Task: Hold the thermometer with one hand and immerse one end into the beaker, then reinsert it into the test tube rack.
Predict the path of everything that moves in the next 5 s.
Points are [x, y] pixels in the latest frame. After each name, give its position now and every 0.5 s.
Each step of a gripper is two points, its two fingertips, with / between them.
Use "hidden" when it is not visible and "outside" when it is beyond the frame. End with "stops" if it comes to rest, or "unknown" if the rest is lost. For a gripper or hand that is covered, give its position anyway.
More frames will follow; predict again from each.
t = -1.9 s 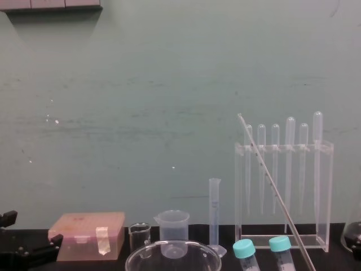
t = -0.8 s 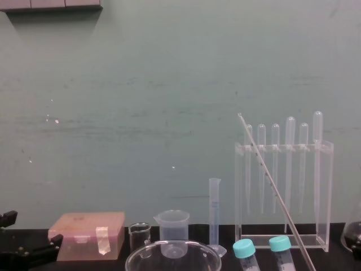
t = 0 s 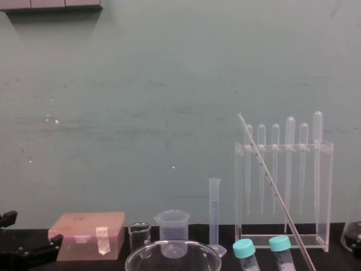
glass thermometer with red bulb: [294, 231] [294, 231] [294, 231] [294, 231] [294, 231] [294, 231] [295, 231] [297, 230] [299, 197] [322, 171] [320, 68]
right gripper: [354, 252]/[347, 240] [342, 180]/[332, 177] [288, 141]/[302, 139] [251, 163]/[270, 160] [237, 171]/[256, 168] [240, 169]/[256, 166] [243, 167]/[255, 165] [249, 166]/[253, 165] [262, 129]/[266, 129] [297, 102]/[300, 103] outside

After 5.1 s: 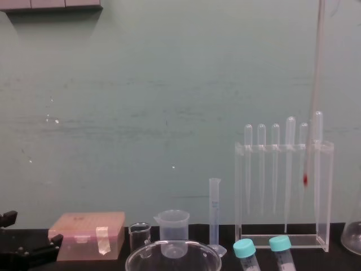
glass thermometer with red bulb: [318, 43] [245, 11] [162, 86] [154, 153] [157, 194] [159, 201] stops
right gripper: outside outside [140, 1]/[144, 3] [125, 79]/[129, 79] [127, 125]/[131, 124] [130, 132]/[133, 131] stops

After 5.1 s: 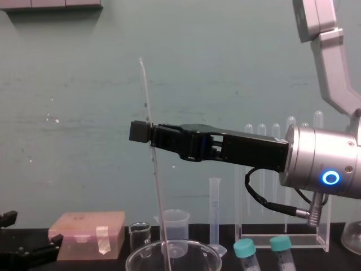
glass thermometer with red bulb: [161, 199] [161, 201] [161, 202] [161, 202] [161, 203] [168, 186] [210, 102] [252, 19] [309, 76] [325, 137] [323, 164]
right gripper: [131, 131]/[134, 130] [131, 133]/[134, 132] [131, 134]/[135, 134] [132, 134]/[135, 134] [132, 135]/[135, 134] [130, 135]/[134, 135] outside outside outside [303, 61]/[306, 63] [299, 93]/[302, 93]

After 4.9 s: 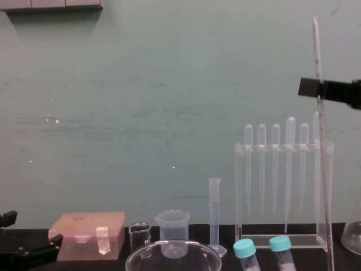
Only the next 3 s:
glass thermometer with red bulb: [324, 158] [318, 187] [312, 202] [312, 210] [312, 213] [298, 227] [294, 231]
right gripper: [301, 86]/[304, 88] [292, 117]/[296, 117] [285, 133]/[288, 132] [284, 140]/[287, 140] [283, 143]/[287, 143] [275, 145]/[287, 141] [278, 135]/[301, 131]

